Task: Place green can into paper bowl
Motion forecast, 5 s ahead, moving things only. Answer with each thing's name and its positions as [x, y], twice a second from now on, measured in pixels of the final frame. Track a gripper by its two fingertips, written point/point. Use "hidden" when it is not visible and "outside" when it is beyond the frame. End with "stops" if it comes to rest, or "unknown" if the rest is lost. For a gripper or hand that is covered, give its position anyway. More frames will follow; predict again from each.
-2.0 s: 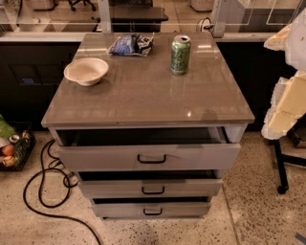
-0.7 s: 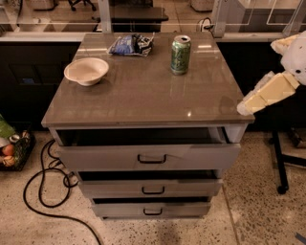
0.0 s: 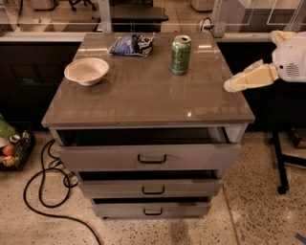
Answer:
robot gripper: [227, 87]/[273, 34] [218, 73]/[269, 24] [213, 69]/[263, 22] [208, 66]/[257, 22] [201, 63]/[249, 22] [194, 59]/[241, 22] [184, 58]/[228, 26] [177, 57]/[218, 29] [171, 58]/[210, 33] [167, 59]/[203, 37] [166, 55]/[187, 39]

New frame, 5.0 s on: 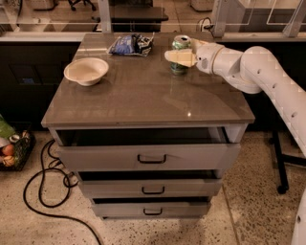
green can: [180, 55] [178, 55] [177, 56] [175, 54] [162, 47] [144, 39] [123, 37] [104, 42] [87, 47] [85, 50] [84, 52]
robot gripper: [166, 55]/[187, 39] [168, 52]/[179, 42] [168, 51]/[175, 43] [166, 49]/[173, 41] [153, 43]/[160, 34] [134, 35]/[142, 25] [112, 33]/[120, 23] [93, 39]/[101, 28] [75, 45]/[84, 33] [74, 48]/[82, 36] [73, 51]/[81, 38]

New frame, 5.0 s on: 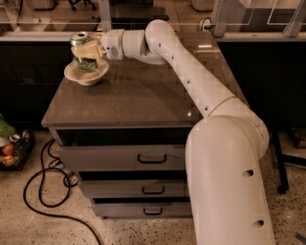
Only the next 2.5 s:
green can: [84, 52] [88, 53] [88, 56] [88, 58] stops
robot gripper: [73, 51]/[81, 38] [76, 52]/[83, 39] [77, 55]/[84, 42] [77, 57]/[84, 44] [76, 57]/[83, 45] [72, 63]/[85, 42]

